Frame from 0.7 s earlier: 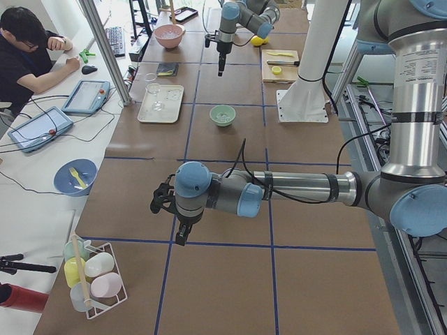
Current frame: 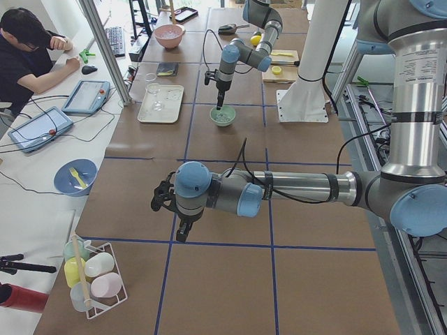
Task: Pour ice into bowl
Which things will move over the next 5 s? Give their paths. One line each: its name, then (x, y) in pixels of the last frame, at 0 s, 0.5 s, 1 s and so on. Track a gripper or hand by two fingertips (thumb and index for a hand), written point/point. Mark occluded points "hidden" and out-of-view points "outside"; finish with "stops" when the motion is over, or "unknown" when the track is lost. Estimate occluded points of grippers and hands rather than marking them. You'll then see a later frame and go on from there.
light green bowl: (223, 115) (219, 105) (216, 95) (212, 85) (213, 69) (214, 54) (218, 47) (221, 47) stops
person's right hand: (75, 57)/(80, 59) (75, 57)/(80, 59) (75, 57)/(80, 59) (75, 57)/(80, 59) (63, 46)/(68, 48) (50, 34)/(57, 36) (31, 30)/(33, 28) (17, 32)/(13, 23) (19, 32)/(18, 21) (27, 32)/(26, 23) (35, 32)/(35, 26)
person's left hand with wristwatch: (52, 43)/(52, 49) (48, 38)/(47, 44) (44, 34)/(42, 39) (41, 29)/(37, 34) (40, 25)/(37, 31) (39, 22)/(36, 28) (41, 22)/(41, 28) (44, 25)/(45, 28) (45, 29)/(43, 26) (44, 25)/(40, 20) (42, 19)/(37, 13)
robot's left gripper: (184, 235)/(194, 211) (183, 235)/(194, 211) (183, 236)/(193, 211) (183, 236)/(194, 211) (184, 237)/(194, 212) (185, 238)/(195, 214) (185, 237)/(195, 213) (184, 236)/(195, 212) (187, 241)/(197, 216) (192, 243)/(201, 218) (201, 232)/(210, 209)
robot's right gripper: (219, 109)/(220, 100) (219, 109)/(220, 105) (221, 103)/(221, 103) (214, 79)/(214, 79) (207, 53)/(207, 53) (213, 40)/(213, 39) (217, 42)/(217, 42) (220, 43)/(220, 42) (213, 37)/(212, 31) (208, 8)/(206, 1) (219, 6)/outside

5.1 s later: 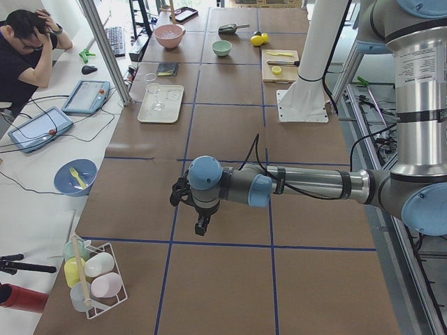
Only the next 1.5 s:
person's right hand: (37, 32)/(37, 27) (31, 36)/(31, 29) (45, 36)/(47, 31) (58, 36)/(60, 32)
person's left hand with wristwatch: (42, 18)/(36, 12) (48, 41)/(45, 47) outside outside
robot's left gripper: (204, 230)/(213, 207) (212, 233)/(219, 209) stops

